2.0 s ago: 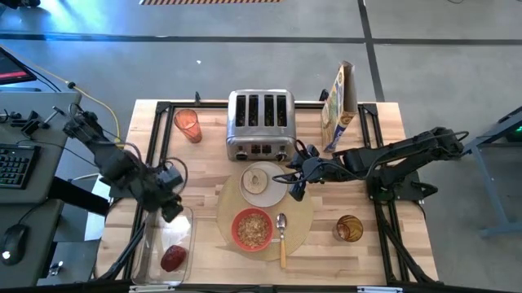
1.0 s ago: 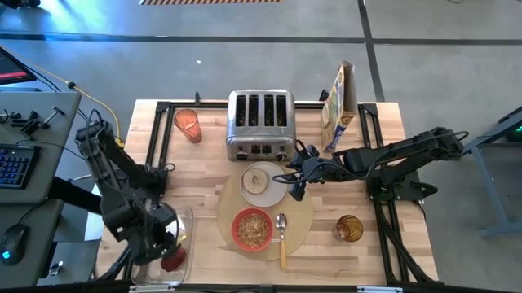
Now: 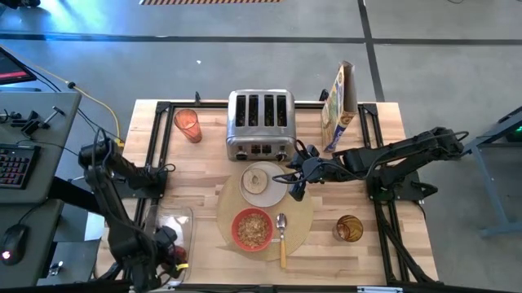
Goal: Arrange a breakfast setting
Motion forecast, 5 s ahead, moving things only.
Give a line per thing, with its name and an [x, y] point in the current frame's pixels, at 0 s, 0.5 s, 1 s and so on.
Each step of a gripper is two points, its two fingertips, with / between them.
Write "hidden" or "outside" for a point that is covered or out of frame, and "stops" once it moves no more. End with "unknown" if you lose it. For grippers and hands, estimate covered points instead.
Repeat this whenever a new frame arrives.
dark red apple: [173, 258] [173, 258] [174, 257] [172, 254] [174, 239] [185, 219] [205, 202] [221, 187] [234, 172] [246, 160] [256, 153]
robot's left gripper: [163, 254]/[178, 263] [166, 252]/[181, 261] [166, 253]/[179, 260] [166, 253]/[177, 260] [164, 240]/[173, 249] [182, 212]/[189, 221] [201, 198]/[207, 208] [221, 183]/[227, 192] [233, 168]/[239, 177] [236, 157]/[242, 165] [253, 150]/[259, 159]
robot's right gripper: [282, 177]/[286, 169] [282, 177]/[286, 169] [282, 177]/[286, 169] [282, 177]/[286, 169] [282, 177]/[286, 169] [282, 177]/[286, 169] [282, 177]/[286, 169] [282, 177]/[286, 169] [282, 176]/[286, 168] [280, 186]/[287, 175] [276, 189]/[285, 176]

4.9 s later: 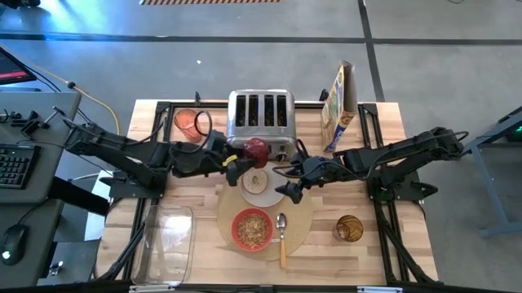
dark red apple: [255, 153] [261, 154] [265, 153] [268, 155] stops
robot's left gripper: [252, 151]/[258, 160] [257, 151]/[264, 159] [261, 152]/[267, 160] [264, 153]/[269, 161] stops
robot's right gripper: [276, 189]/[285, 176] [275, 184]/[284, 171] [272, 189]/[275, 175] [279, 174]/[280, 159] [273, 169]/[275, 153] [267, 170]/[268, 153] [265, 168]/[266, 155] stops

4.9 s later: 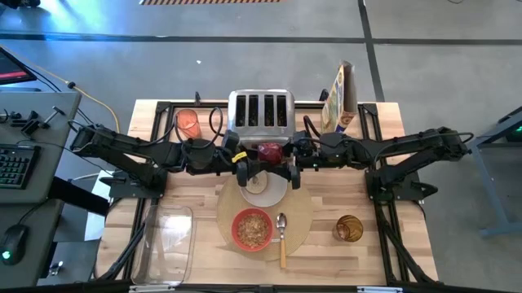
dark red apple: [270, 155] [271, 154] [281, 156] [287, 159] [287, 163] [283, 169] [279, 177] [276, 181] stops
robot's left gripper: [266, 152]/[271, 161] [266, 150]/[272, 162] [264, 153]/[272, 165] [263, 154]/[271, 168] [256, 152]/[265, 170] [255, 149]/[265, 167] [255, 152]/[265, 169] [243, 140]/[251, 158] [233, 134]/[240, 152] stops
robot's right gripper: [265, 167]/[267, 154] [266, 164]/[268, 152] [274, 166]/[280, 157] [282, 168]/[290, 159] [280, 174]/[289, 166] [277, 178]/[288, 171] [273, 184]/[284, 178] [269, 188]/[282, 182] stops

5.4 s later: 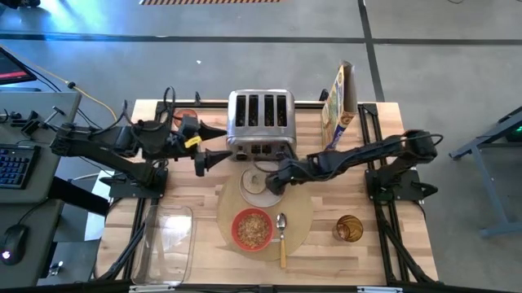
robot's left gripper: [228, 133]/[233, 152] [202, 130]/[202, 150] [180, 131]/[174, 155] [182, 147]/[171, 171] [190, 160]/[179, 182] [203, 172]/[195, 192] [206, 178]/[197, 199] stops
robot's right gripper: [269, 183]/[283, 176] [279, 167]/[290, 155] [316, 149]/[320, 133] [333, 153]/[332, 137] [331, 167]/[329, 149] [329, 175]/[325, 158] [326, 173]/[323, 158] [323, 173]/[323, 158] [321, 177]/[322, 160] stops

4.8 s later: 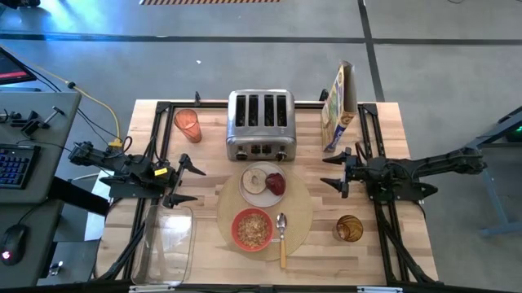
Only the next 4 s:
robot's left gripper: [206, 177]/[198, 199] [207, 170]/[202, 192] [207, 158]/[206, 180] [207, 153]/[207, 174] stops
robot's right gripper: [321, 179]/[323, 162] [322, 178]/[324, 161] [328, 172]/[328, 156] [328, 164]/[331, 148] stops

